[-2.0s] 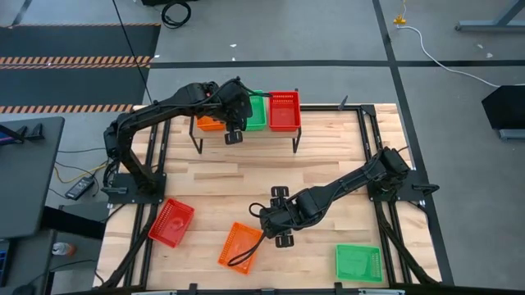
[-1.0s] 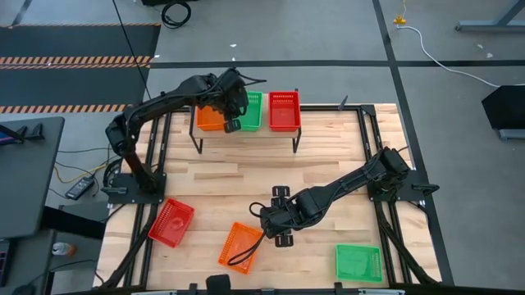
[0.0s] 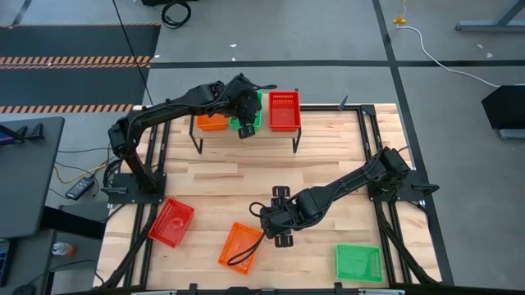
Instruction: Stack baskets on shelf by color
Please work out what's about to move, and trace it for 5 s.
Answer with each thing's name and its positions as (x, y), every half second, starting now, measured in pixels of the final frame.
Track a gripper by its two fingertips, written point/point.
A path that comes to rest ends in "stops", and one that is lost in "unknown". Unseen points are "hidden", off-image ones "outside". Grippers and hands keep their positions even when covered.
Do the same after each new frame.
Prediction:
orange plastic basket: (240, 247) (240, 247) (240, 247) (240, 247) (240, 247) (240, 247) (240, 247) (240, 247) (240, 247) (250, 238) (254, 205)
robot's left gripper: (256, 113)/(256, 117) (258, 118)/(258, 121) (257, 115)/(258, 118) (241, 98)/(242, 100) (228, 115)/(229, 117) (218, 140)/(219, 143) (225, 163)/(225, 166) (224, 180)/(223, 183) (221, 188)/(220, 191) (222, 192)/(222, 195) (221, 196)/(220, 199)
robot's right gripper: (272, 225)/(272, 212) (272, 225)/(272, 211) (274, 224)/(273, 211) (278, 221)/(278, 208) (291, 217)/(293, 206) (291, 232)/(293, 220) (271, 236)/(273, 225) (256, 235)/(257, 224) (253, 231)/(255, 221) (255, 218)/(257, 208) (252, 181)/(254, 172)

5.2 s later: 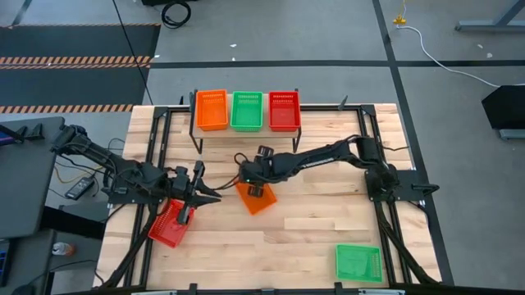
orange plastic basket: (255, 192) (253, 191) (253, 191) (259, 187) (240, 183) (226, 144) (216, 117) (214, 109) (211, 100) (213, 102) (215, 111)
robot's left gripper: (222, 197)/(221, 200) (222, 197)/(221, 200) (222, 196)/(221, 199) (220, 200)/(219, 203) (214, 203)/(213, 206) (211, 200)/(211, 203) (207, 173)/(207, 177) (205, 163)/(206, 166) (209, 159)/(209, 162) stops
robot's right gripper: (252, 174)/(254, 165) (265, 209)/(264, 198) (273, 209)/(272, 199) (270, 204)/(269, 204) (253, 199)/(253, 199) (236, 160)/(236, 160) (223, 130)/(223, 130) (218, 119)/(218, 119) (218, 121)/(218, 120) (220, 122)/(219, 119) (220, 122)/(220, 114)

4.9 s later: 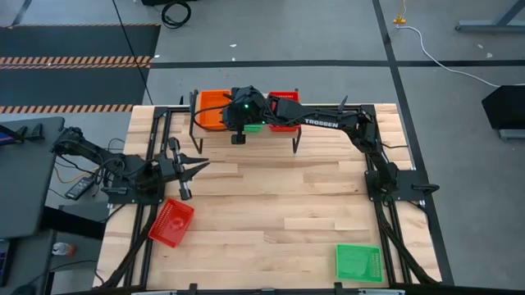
green plastic basket: (358, 263) (358, 263) (358, 263) (358, 263) (358, 263) (354, 257) (348, 250) (343, 243) (312, 225) (285, 204) (264, 173)
robot's left gripper: (209, 159)/(210, 162) (209, 159)/(209, 162) (209, 160)/(210, 163) (209, 160)/(210, 163) (210, 167)/(210, 170) (211, 180)/(210, 183) (212, 181)/(212, 185) (213, 181)/(212, 185) (216, 183)/(216, 187) (214, 188)/(214, 191) (214, 188)/(214, 191)
robot's right gripper: (220, 121)/(220, 114) (236, 142)/(236, 134) (281, 181)/(282, 173) (302, 229)/(304, 221) (329, 265)/(335, 258) (337, 271)/(344, 266) (334, 268)/(343, 263) (329, 261)/(330, 260) (304, 246)/(304, 246) (281, 228)/(281, 228) (259, 191)/(259, 191)

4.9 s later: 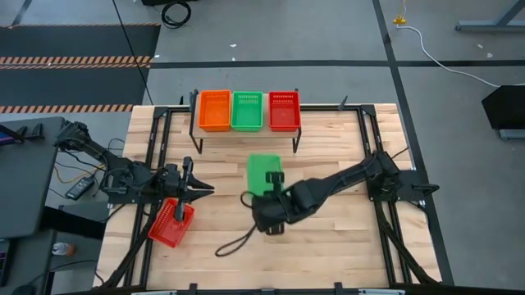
green plastic basket: (265, 178) (259, 151) (254, 125) (249, 98) (249, 100) (249, 111) stops
red plastic basket: (171, 222) (171, 222) (171, 222) (171, 222) (171, 222) (171, 222) (171, 222) (171, 222) (171, 222) (171, 222) (192, 226)
robot's left gripper: (214, 188)/(214, 191) (214, 186)/(213, 189) (212, 180)/(212, 183) (212, 180)/(212, 183) (212, 179)/(212, 183) (212, 179)/(212, 183) (213, 174)/(214, 177) (215, 200)/(215, 203) (181, 210)/(181, 213) (179, 224)/(179, 226) (204, 223)/(203, 225)
robot's right gripper: (263, 201)/(263, 201) (249, 155)/(249, 155) (242, 122)/(242, 122) (246, 121)/(246, 120) (246, 123)/(246, 121) (245, 125)/(246, 119) (253, 171)/(253, 165) (271, 210)/(270, 204) (277, 213)/(276, 207) (279, 217)/(278, 210) (290, 223)/(289, 216)

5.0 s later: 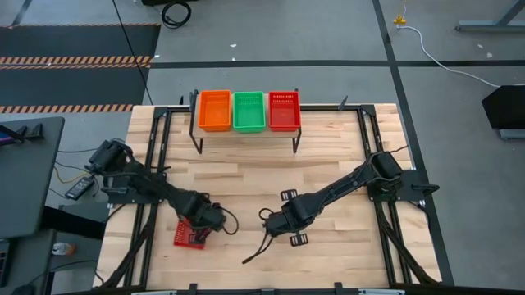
red plastic basket: (192, 226) (225, 220) (258, 209) (291, 205) (292, 205) (292, 204) (293, 201) (294, 197) (296, 194) (299, 187) (297, 170)
robot's left gripper: (204, 223)/(203, 225) (239, 215)/(239, 217) (272, 203)/(272, 205) (292, 189)/(292, 191) (247, 189)/(246, 191) (229, 206)/(229, 206) (233, 199)/(233, 199) (245, 207)/(245, 208) (251, 208)/(251, 208) (258, 199)/(258, 201) (257, 191)/(257, 192)
robot's right gripper: (290, 223)/(289, 216) (304, 227)/(303, 221) (302, 228)/(301, 221) (304, 231)/(304, 225) (296, 217)/(296, 211) (279, 222)/(280, 213) (273, 221)/(279, 207) (280, 215)/(284, 204) (290, 215)/(290, 214) (293, 211)/(293, 211) (297, 194)/(297, 194)

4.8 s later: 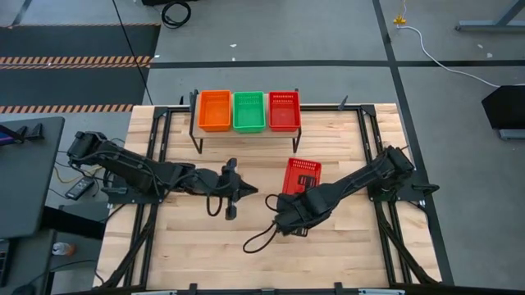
red plastic basket: (300, 181) (292, 154) (289, 133) (285, 111) (284, 104) (284, 105) (284, 105) (284, 107) (283, 106) (284, 110) (284, 111)
robot's left gripper: (258, 191)/(258, 192) (253, 187)/(253, 188) (251, 185)/(251, 186) (251, 171)/(251, 172) (247, 162)/(247, 163) stops
robot's right gripper: (297, 204)/(297, 204) (288, 177)/(288, 177) (287, 145)/(287, 145) (280, 125)/(280, 125) (281, 123)/(282, 122) (282, 123)/(282, 122) (283, 122)/(283, 119) (282, 127)/(283, 120) (283, 127)/(283, 121) (286, 135)/(286, 129) (285, 133)/(285, 127)

